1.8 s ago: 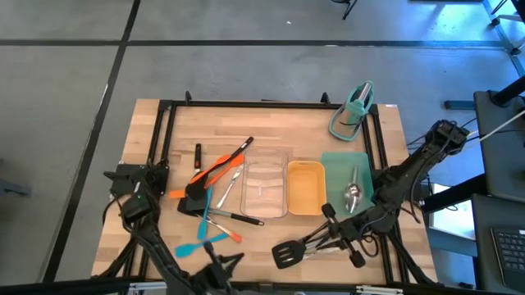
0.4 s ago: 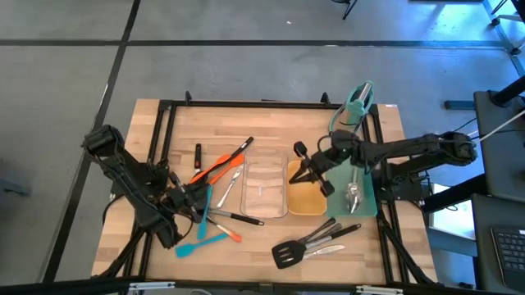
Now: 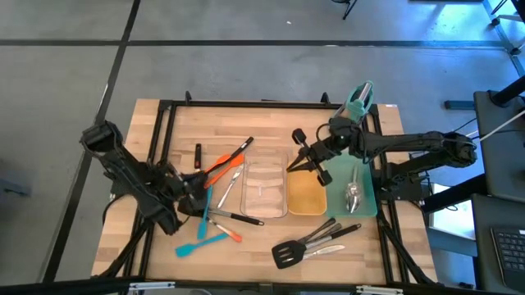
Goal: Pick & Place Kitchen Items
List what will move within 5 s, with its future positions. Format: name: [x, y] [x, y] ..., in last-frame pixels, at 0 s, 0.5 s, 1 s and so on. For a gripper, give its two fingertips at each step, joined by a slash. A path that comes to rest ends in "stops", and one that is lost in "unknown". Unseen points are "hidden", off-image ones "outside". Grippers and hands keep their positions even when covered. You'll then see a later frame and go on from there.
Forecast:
robot's left gripper: [205, 170]/[205, 171] [193, 160]/[193, 160] [205, 186]/[205, 186] [241, 205]/[241, 205] [238, 174]/[238, 174] [232, 165]/[232, 165] [243, 160]/[243, 160] [241, 167]/[241, 167] [234, 166]/[234, 166] [227, 167]/[227, 167] [220, 160]/[220, 160]
robot's right gripper: [286, 171]/[285, 170] [285, 171]/[285, 170] [286, 173]/[285, 172] [289, 178]/[288, 177] [290, 180]/[289, 179] [283, 154]/[283, 153] [284, 159]/[283, 158] [284, 160]/[283, 159] [284, 160]/[283, 159] [281, 153]/[281, 152] [281, 153]/[280, 152]

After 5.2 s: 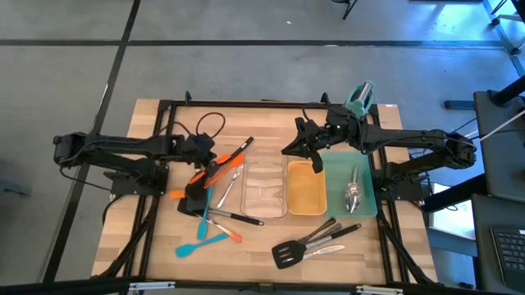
orange silicone spoon: [211, 168] [212, 168] [212, 168] [211, 168] [213, 162] [216, 153] [225, 149] [254, 168] [267, 174] [264, 174] [264, 178]
robot's left gripper: [216, 156]/[216, 156] [211, 159]/[211, 159] [215, 159]/[219, 164] [213, 162]/[217, 168] [213, 165]/[213, 166] [215, 150]/[216, 151] [232, 144]/[233, 145] [262, 165]/[263, 166] [273, 171]/[274, 171] [266, 172]/[266, 173] [268, 173]/[269, 174]
robot's right gripper: [281, 153]/[280, 152] [281, 153]/[280, 152] [281, 153]/[281, 153] [280, 151]/[280, 150] [280, 151]/[280, 150] [280, 151]/[280, 150] [283, 155]/[283, 154] [293, 154]/[293, 153] [301, 144]/[301, 143] stops

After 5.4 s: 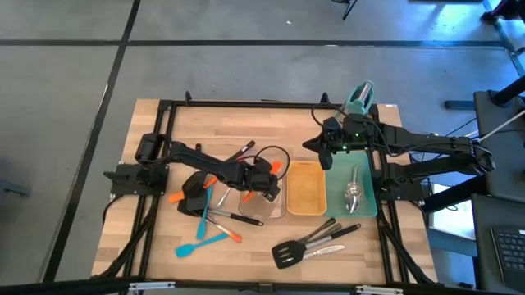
robot's left gripper: [266, 178]/[267, 179] [266, 180]/[268, 182] [267, 180]/[270, 184] [272, 174]/[276, 179] [249, 175]/[251, 182] [225, 193]/[227, 199] [217, 209]/[218, 216] [214, 214]/[215, 222] [217, 218]/[218, 225] stops
robot's right gripper: [302, 145]/[302, 145] [302, 146]/[302, 145] [302, 145]/[302, 145] [302, 146]/[302, 145] [303, 147]/[303, 146] [303, 150]/[303, 149] [301, 159]/[301, 158] [301, 159]/[301, 158] [299, 184]/[298, 183] [298, 202]/[297, 201] [300, 214]/[300, 213]

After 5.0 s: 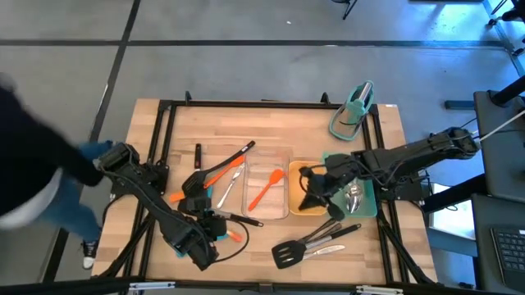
robot's left gripper: [219, 219]/[219, 226] [233, 233]/[232, 240] [240, 231]/[239, 238] [241, 230]/[241, 238] [241, 231]/[241, 238] [242, 231]/[241, 239] [241, 232]/[241, 239] [242, 233]/[242, 240] [249, 280]/[246, 288] [249, 293]/outside outside
robot's right gripper: [300, 214]/[300, 213] [316, 246]/[313, 243] [319, 254]/[316, 244] [321, 255]/[318, 245] [321, 256]/[318, 245] [322, 254]/[320, 243] [320, 260]/[316, 249] [321, 264]/[320, 257] [313, 266]/[312, 260] [305, 256]/[306, 250] [299, 243]/[299, 239]

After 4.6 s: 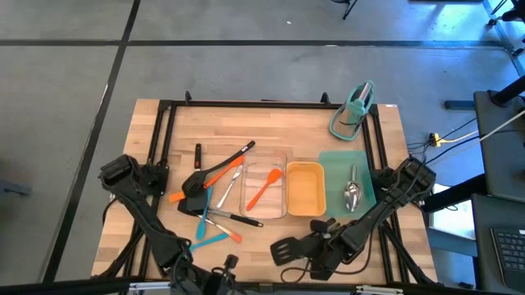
black slotted spatula: [308, 243] [307, 239] [300, 239] [291, 238] stops
robot's left gripper: outside outside outside outside [260, 292]/outside [283, 270]/[282, 279] [310, 245]/[309, 253] [318, 251]/[317, 258] [309, 257]/[308, 265] stops
robot's right gripper: [303, 252]/[303, 247] [298, 243]/[299, 239] [289, 246]/[290, 242] [281, 245]/[282, 241] [314, 290]/[313, 285] outside [331, 287]/[330, 283] [326, 266]/[326, 262] [316, 269]/[316, 265] [314, 265]/[313, 261] [317, 262]/[317, 258]

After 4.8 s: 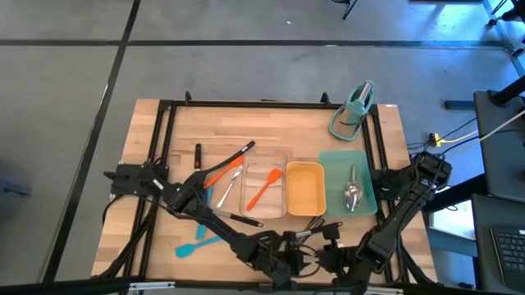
silver table knife: [316, 252] [316, 253] [316, 253] [316, 253] [314, 255] [313, 256] [312, 258] [310, 261] [309, 264] stops
robot's left gripper: [311, 256]/[311, 263] [308, 251]/[309, 263] [301, 253]/[301, 263] [293, 257]/[294, 262] [289, 258]/[290, 263] [287, 262]/[287, 266] [286, 260]/[287, 264] [287, 263]/[288, 267] [288, 268]/[289, 272] stops
robot's right gripper: [317, 262]/[316, 258] [315, 263]/[315, 259] [313, 267]/[313, 263] [313, 271]/[312, 266] [314, 270]/[314, 266] [312, 265]/[312, 261] [309, 265]/[309, 261] [308, 269]/[307, 263] [309, 269]/[308, 259] [309, 271]/[307, 259] [305, 266]/[305, 256]

